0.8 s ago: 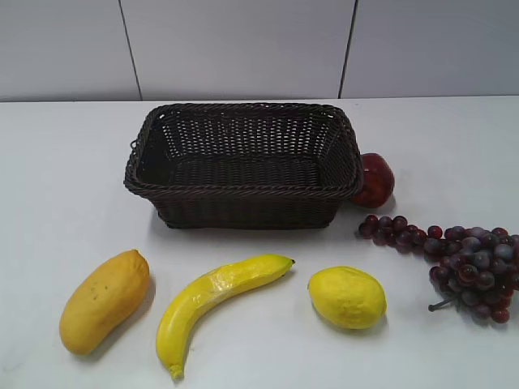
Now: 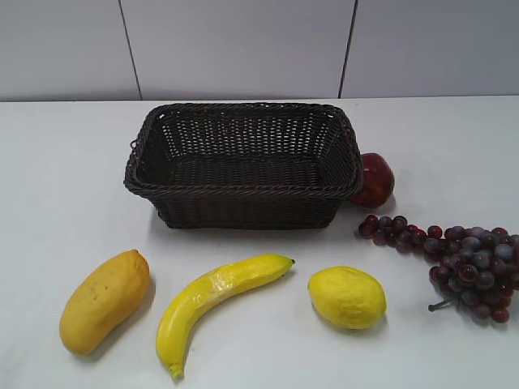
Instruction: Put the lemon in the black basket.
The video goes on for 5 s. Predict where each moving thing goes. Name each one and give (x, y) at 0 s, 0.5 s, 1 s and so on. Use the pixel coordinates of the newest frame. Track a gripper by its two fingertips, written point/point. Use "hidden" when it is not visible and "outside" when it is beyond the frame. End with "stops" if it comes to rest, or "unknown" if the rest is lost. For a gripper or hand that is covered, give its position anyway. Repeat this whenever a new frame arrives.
yellow lemon: (347, 297) (347, 297) (347, 297) (347, 297) (348, 295) (310, 162) (275, 79) (250, 145) (224, 172) (217, 174) (210, 174)
robot's right gripper: outside outside (431, 282)/(446, 237) (335, 295)/(347, 252) (338, 315)/(348, 275) (326, 242)/(334, 202) (252, 73)/(278, 47) (240, 150)/(262, 131) (238, 128)/(268, 108) (363, 95)/(403, 91) (446, 114)/(491, 105)

